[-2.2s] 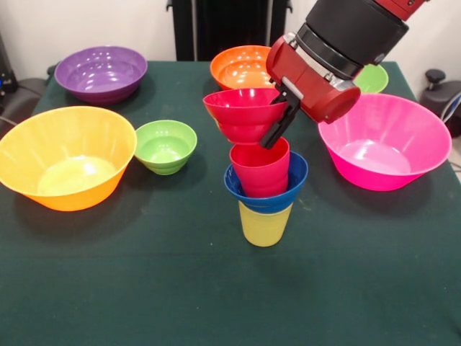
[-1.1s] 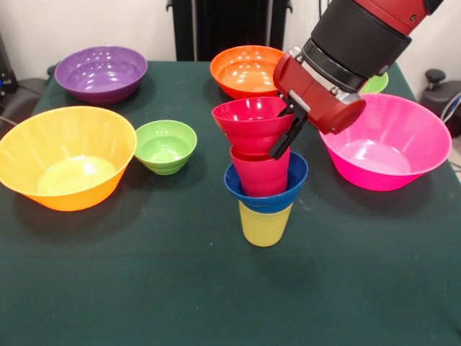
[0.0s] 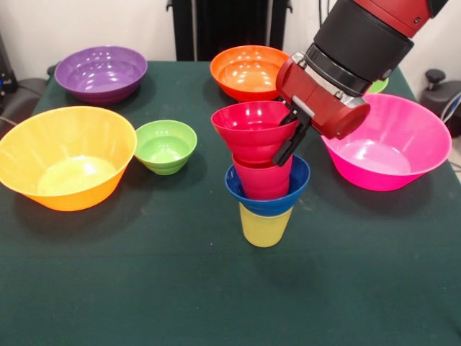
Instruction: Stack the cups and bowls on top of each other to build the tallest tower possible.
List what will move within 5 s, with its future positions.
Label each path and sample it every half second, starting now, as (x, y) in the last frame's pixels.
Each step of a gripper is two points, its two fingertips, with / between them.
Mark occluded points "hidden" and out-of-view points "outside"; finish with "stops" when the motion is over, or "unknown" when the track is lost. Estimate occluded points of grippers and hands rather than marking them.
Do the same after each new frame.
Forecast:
red bowl: (254, 133) (254, 133) (254, 133) (255, 133) (259, 138) (264, 145) (264, 145) (259, 139) (252, 143) (248, 144) (247, 143)
pinkish red cup: (262, 173) (262, 173) (262, 173) (263, 174) (266, 181) (270, 190) (268, 188) (262, 177) (256, 180) stops
blue bowl: (268, 185) (268, 185) (268, 185) (269, 185) (271, 190) (275, 195) (273, 194) (267, 186) (262, 187) (260, 185) (259, 185)
gripper: (273, 159)/(273, 159) (273, 160)/(273, 160) (274, 160)/(274, 160) (274, 160)/(274, 160) (285, 171)/(263, 149) (291, 177)/(269, 155) (295, 179)/(272, 157) (304, 183)/(280, 161) (304, 185)/(279, 163) (294, 186)/(270, 164) (292, 176)/(268, 154)

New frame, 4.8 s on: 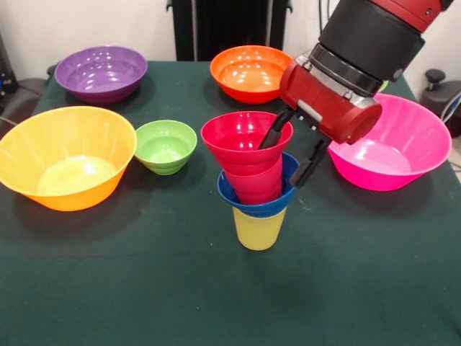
gripper: (292, 181)/(268, 159) (297, 169)/(271, 147) (301, 165)/(275, 142) (283, 136)/(257, 110) (264, 84)/(233, 55) (256, 59)/(217, 29) (227, 48)/(188, 19) (239, 48)/(200, 20) (250, 14)/outside outside outside

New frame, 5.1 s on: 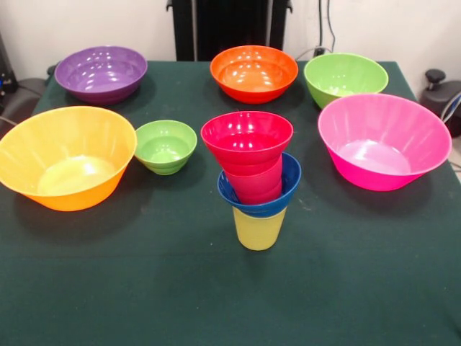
gripper: outside outside outside outside (406, 3)/outside (397, 20)/(371, 10) (384, 29)/(359, 20) (390, 49)/(367, 40) (399, 65)/(377, 55) (407, 77)/(385, 68) (401, 88)/(379, 79)

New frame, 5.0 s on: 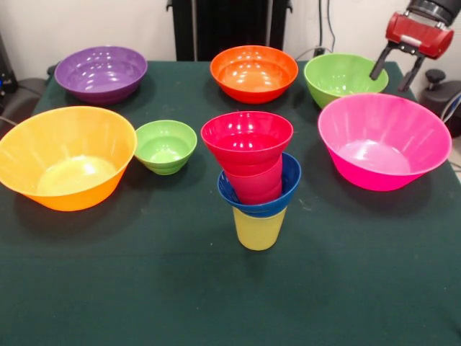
large pink bowl: (384, 142) (388, 141) (392, 142) (382, 150) stops
gripper: (401, 87)/(380, 78) (383, 91)/(364, 81) (376, 100)/(357, 90) (391, 101)/(372, 91) (421, 91)/(399, 83) (420, 96)/(399, 88) (391, 108)/(372, 98) (408, 92)/(388, 83) (436, 54)/(415, 44) (438, 47)/(417, 37) (402, 66)/(382, 55)

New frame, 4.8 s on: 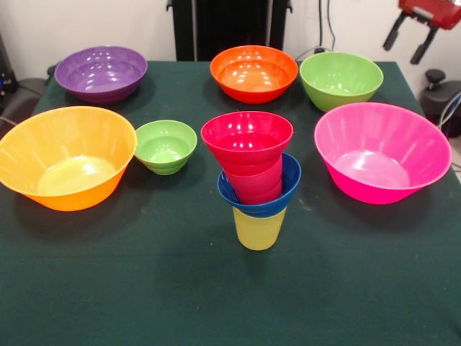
medium green bowl: (341, 82) (341, 82) (341, 82) (344, 74) (341, 68) (336, 71) (336, 76) (336, 76) (336, 76) (333, 70) (331, 66)
gripper: (414, 61)/(394, 50) (390, 72)/(371, 60) (380, 82)/(361, 71) (365, 99)/(347, 88) (359, 106)/(342, 94) (383, 94)/(364, 83) (396, 87)/(376, 77) (387, 91)/(367, 80) (370, 96)/(352, 85) (347, 103)/(331, 91) (344, 105)/(328, 93)

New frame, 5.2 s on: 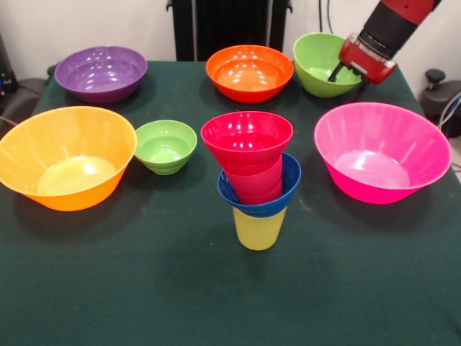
medium green bowl: (331, 65) (331, 65) (324, 70) (333, 69) (354, 47) (359, 2) hidden (351, 1) (344, 5) (323, 1) (284, 10)
orange bowl: (250, 74) (250, 74) (231, 75) (224, 76) stops
gripper: (346, 105)/(330, 94) (346, 103)/(336, 96) (346, 93)/(346, 93) (355, 89)/(355, 89) (380, 60)/(380, 60) (386, 15)/(386, 15) outside (383, 17)/(383, 17) (376, 28)/(376, 28) (353, 25)/(353, 25) (256, 58)/(256, 58)

